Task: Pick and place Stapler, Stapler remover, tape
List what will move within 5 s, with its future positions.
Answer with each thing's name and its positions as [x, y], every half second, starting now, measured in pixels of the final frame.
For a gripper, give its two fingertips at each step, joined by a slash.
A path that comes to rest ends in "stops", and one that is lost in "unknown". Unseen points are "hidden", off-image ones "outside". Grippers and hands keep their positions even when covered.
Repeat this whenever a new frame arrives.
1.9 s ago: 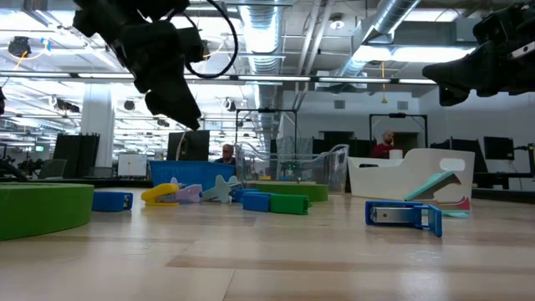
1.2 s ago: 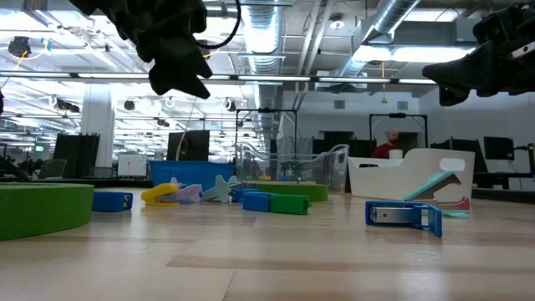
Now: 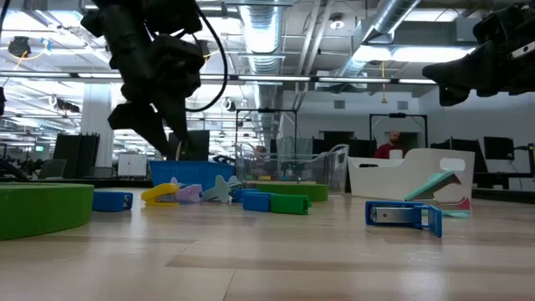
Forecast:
purple staple remover: [185, 192] [185, 192] [185, 192] [185, 192] [185, 192] [185, 192] [184, 192] [183, 192] [182, 192] [192, 164] [222, 99]
robot's left gripper: [167, 155]/[183, 142] [173, 140]/[184, 128] [172, 144]/[184, 136] [167, 164]/[185, 156] [161, 180]/[179, 174] [161, 189]/[180, 182] [165, 188]/[175, 184] [171, 186]/[173, 185] [173, 185]/[173, 185] [188, 160]/[188, 160] [211, 104]/[211, 104]

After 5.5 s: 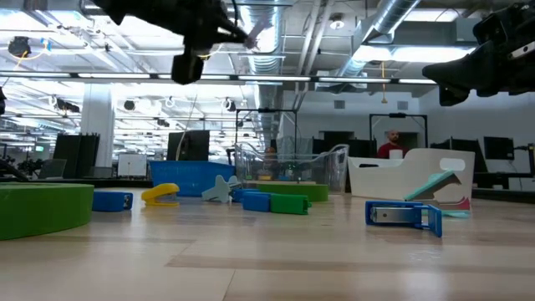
purple staple remover: [256, 33] [266, 13] [266, 12] [268, 10] [270, 8] [270, 6] [276, 5] [291, 4] [313, 6] [333, 15] [349, 39]
robot's left gripper: [251, 40]/[251, 40] [257, 22]/[257, 22] [257, 21]/[257, 21] [260, 22]/[260, 22] [261, 19]/[261, 19] [262, 18]/[262, 18] [265, 7]/[265, 7] [285, 9]/[285, 9] [307, 3]/[307, 3] [325, 17]/[325, 17] [340, 31]/[340, 31]
robot's right gripper: [423, 73]/[423, 73] [423, 73]/[423, 73] [423, 73]/[423, 73] [423, 73]/[423, 73] [423, 73]/[423, 73] [423, 72]/[423, 72] [425, 40]/[425, 40] [435, 4]/[435, 4] outside stops

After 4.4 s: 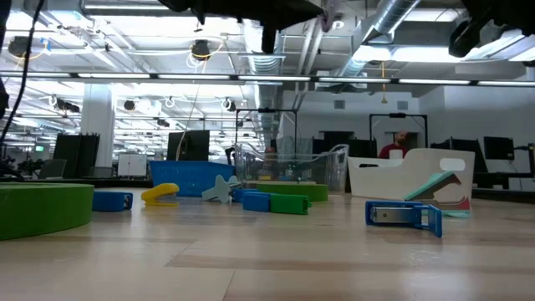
purple staple remover: [329, 13] [346, 32] [362, 62] [378, 65] [377, 73] [376, 71] [388, 100] [395, 116] hidden hidden hidden
robot's left gripper: [321, 13]/[321, 13] [336, 27]/[336, 27] [353, 57]/[353, 57] [371, 56]/[371, 56] [369, 66]/[369, 66] [366, 57]/[366, 57] [381, 92]/[381, 92] [388, 109]/[388, 109] [387, 108]/[393, 104] [373, 70]/[379, 63] [340, 21]/[344, 11]

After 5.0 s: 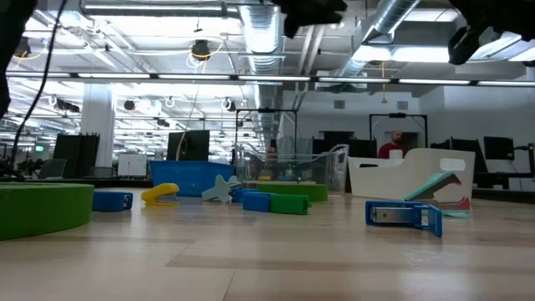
robot's left gripper: [340, 21]/[344, 11] [273, 25]/[274, 14] [262, 47]/[261, 33] [263, 47]/[264, 28] [285, 78]/[284, 67] [297, 128]/[294, 129] [301, 165]/[297, 170] [292, 185]/[289, 191] [291, 187]/[288, 192] [285, 193]/[282, 197] [284, 192]/[283, 194]
robot's right gripper: outside outside outside outside outside [436, 1]/[436, 1] [435, 6]/[435, 6] [434, 9]/[434, 9] stops

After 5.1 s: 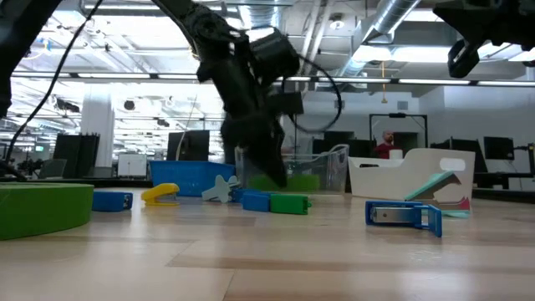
green tape roll: [285, 183] [300, 89] [287, 97] [277, 105] [277, 126] [277, 143] [286, 159] [300, 185] stops
robot's left gripper: [287, 183]/[285, 184] [303, 85]/[304, 84] [293, 93]/[295, 93] [284, 101]/[286, 101] [285, 133]/[287, 133] [285, 139]/[288, 139] [282, 139]/[287, 140] [284, 127]/[291, 128] [275, 90]/[279, 87] [255, 59]/[252, 51] [219, 55]/[207, 41]

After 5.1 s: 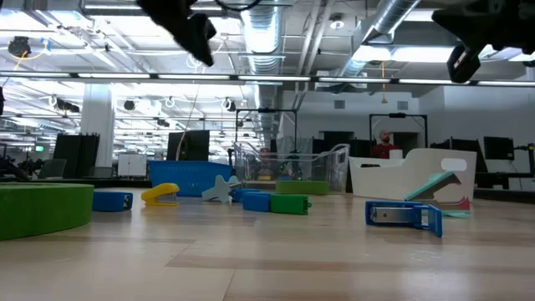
robot's left gripper: [209, 65]/[195, 50] [166, 114]/[141, 103] [173, 134]/[153, 123] [173, 163]/[152, 157] [171, 176]/[152, 174] [171, 176]/[152, 173] [164, 169]/[147, 164] [163, 164]/[142, 159] [174, 192]/[155, 193] [171, 191]/[158, 192] [166, 192]/[158, 192]

